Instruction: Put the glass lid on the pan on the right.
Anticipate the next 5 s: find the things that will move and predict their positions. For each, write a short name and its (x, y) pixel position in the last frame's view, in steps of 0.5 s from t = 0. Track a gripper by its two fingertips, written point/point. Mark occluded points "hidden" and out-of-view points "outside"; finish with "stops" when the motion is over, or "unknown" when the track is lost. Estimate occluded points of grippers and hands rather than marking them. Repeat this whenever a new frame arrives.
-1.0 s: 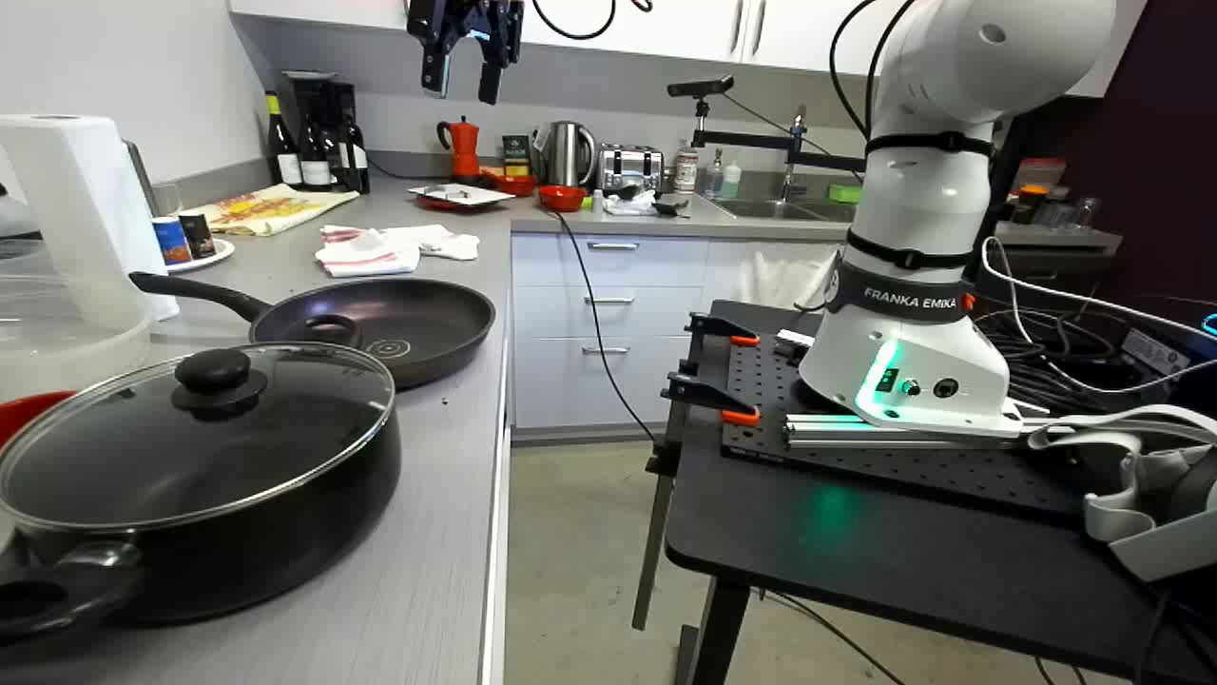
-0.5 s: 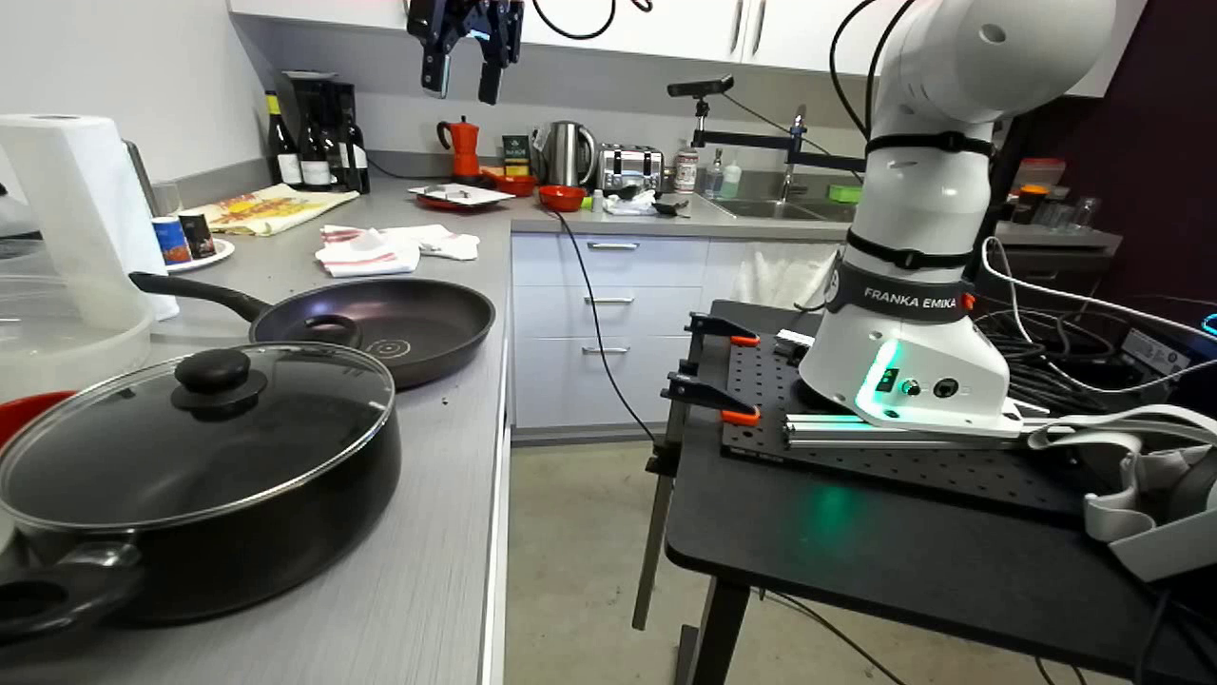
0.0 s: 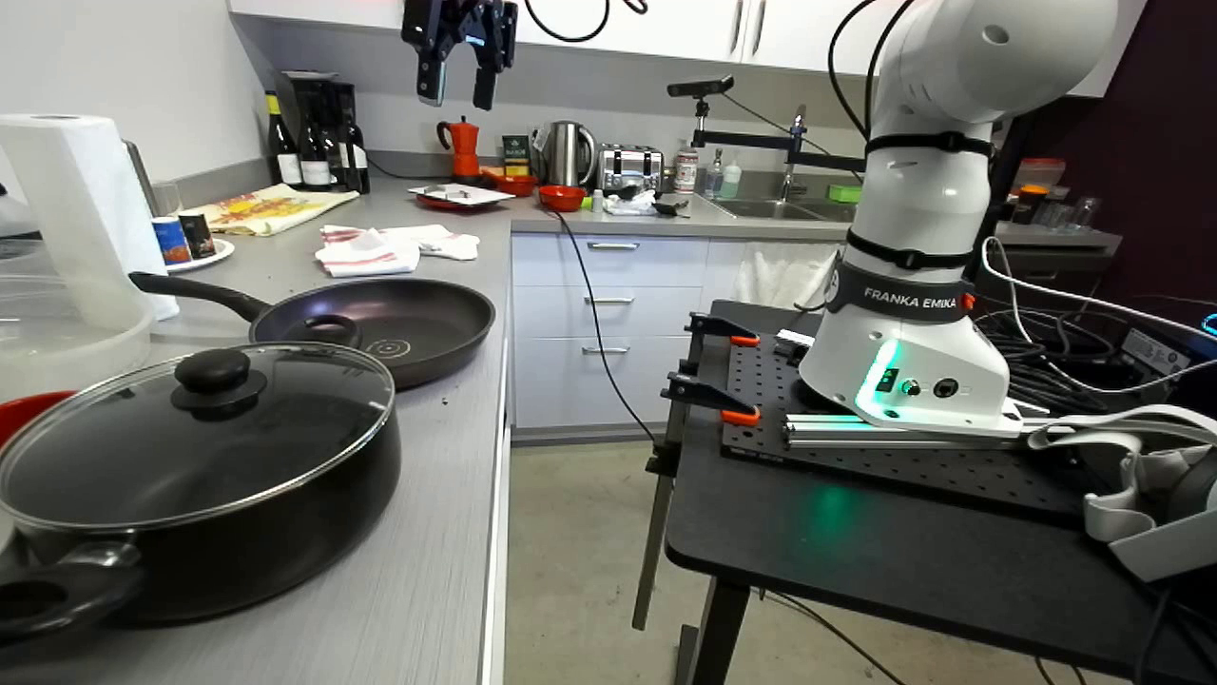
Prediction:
glass lid with black knob: (200, 430) (200, 430) (200, 430) (200, 430) (200, 430) (200, 430) (200, 430) (197, 430) (196, 427) (198, 376) (227, 323)
gripper: (478, 108)/(429, 106) (434, 118)/(384, 122) (368, 146)/(317, 160) (289, 196)/(235, 222) (230, 275)/(175, 318) (230, 335)/(185, 388) (242, 359)/(206, 407) (235, 364)/(214, 393) (236, 362)/(215, 390) (236, 305)/(215, 330) (253, 261)/(232, 283)

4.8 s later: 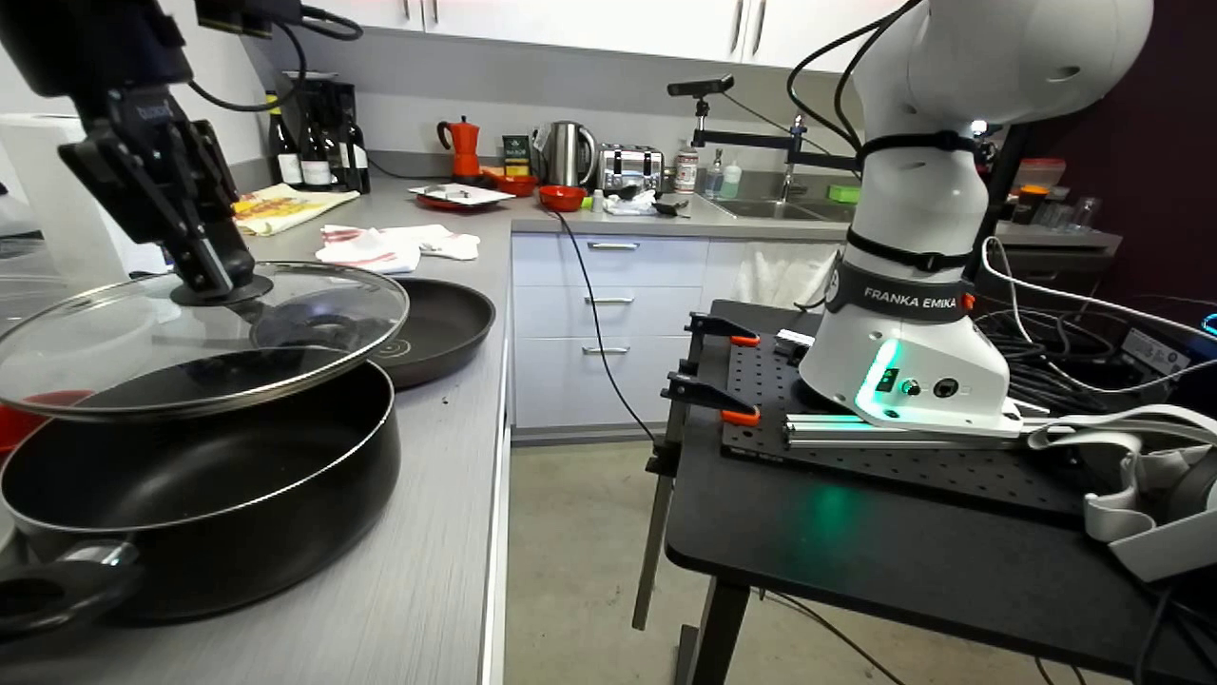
glass lid with black knob: (200, 337) (267, 303) (350, 271) (404, 252) (415, 257) (426, 264) (410, 278) (392, 291) (379, 310) (371, 327) (369, 336)
gripper: (240, 270)/(219, 293) (294, 249)/(274, 268) (373, 230)/(354, 244) (422, 218)/(402, 226) (448, 218)/(428, 225) (443, 236)/(423, 244) (428, 254)/(408, 263) (409, 259)/(390, 267) (396, 285)/(377, 294) (389, 304)/(372, 315) (382, 310)/(366, 322)

